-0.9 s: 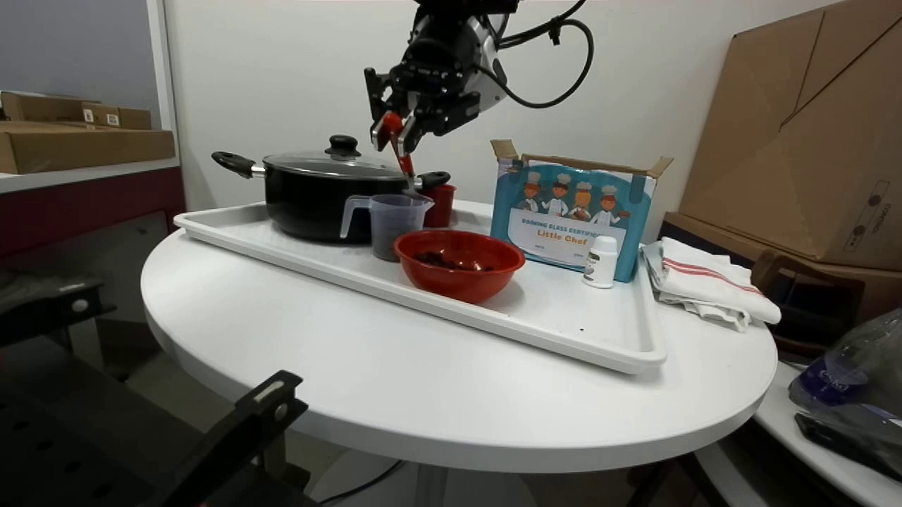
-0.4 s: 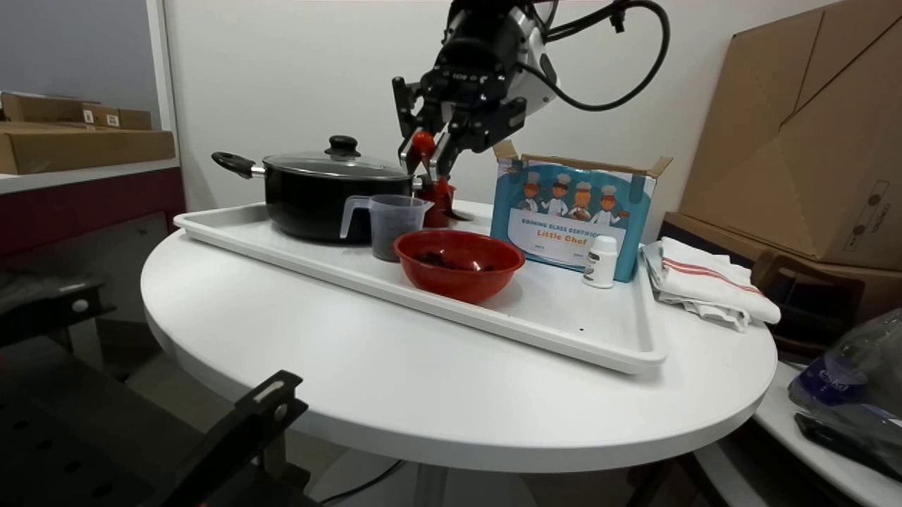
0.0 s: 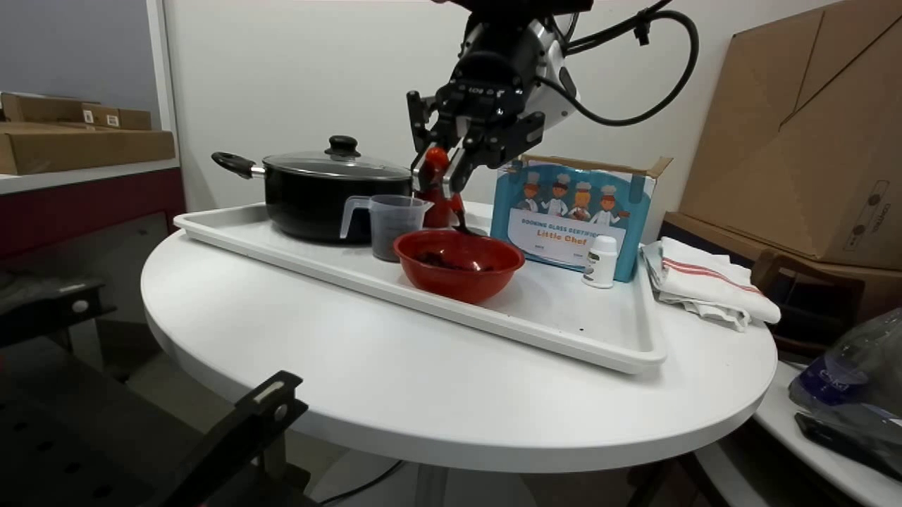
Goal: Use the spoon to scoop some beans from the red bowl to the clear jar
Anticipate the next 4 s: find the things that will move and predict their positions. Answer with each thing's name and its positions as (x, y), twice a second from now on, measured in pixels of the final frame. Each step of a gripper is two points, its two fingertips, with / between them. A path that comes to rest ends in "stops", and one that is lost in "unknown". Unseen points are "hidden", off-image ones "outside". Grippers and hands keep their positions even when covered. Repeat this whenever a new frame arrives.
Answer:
red-handled spoon: (451, 197) (447, 229) (451, 242) (450, 248) (448, 254) stops
gripper: (445, 189)/(423, 185) (436, 226)/(416, 221) (451, 240)/(432, 236) (455, 250)/(436, 245) (443, 258)/(423, 254) (456, 254)/(398, 240) (466, 218)/(389, 203) (456, 193)/(374, 181) (428, 137)/(334, 129)

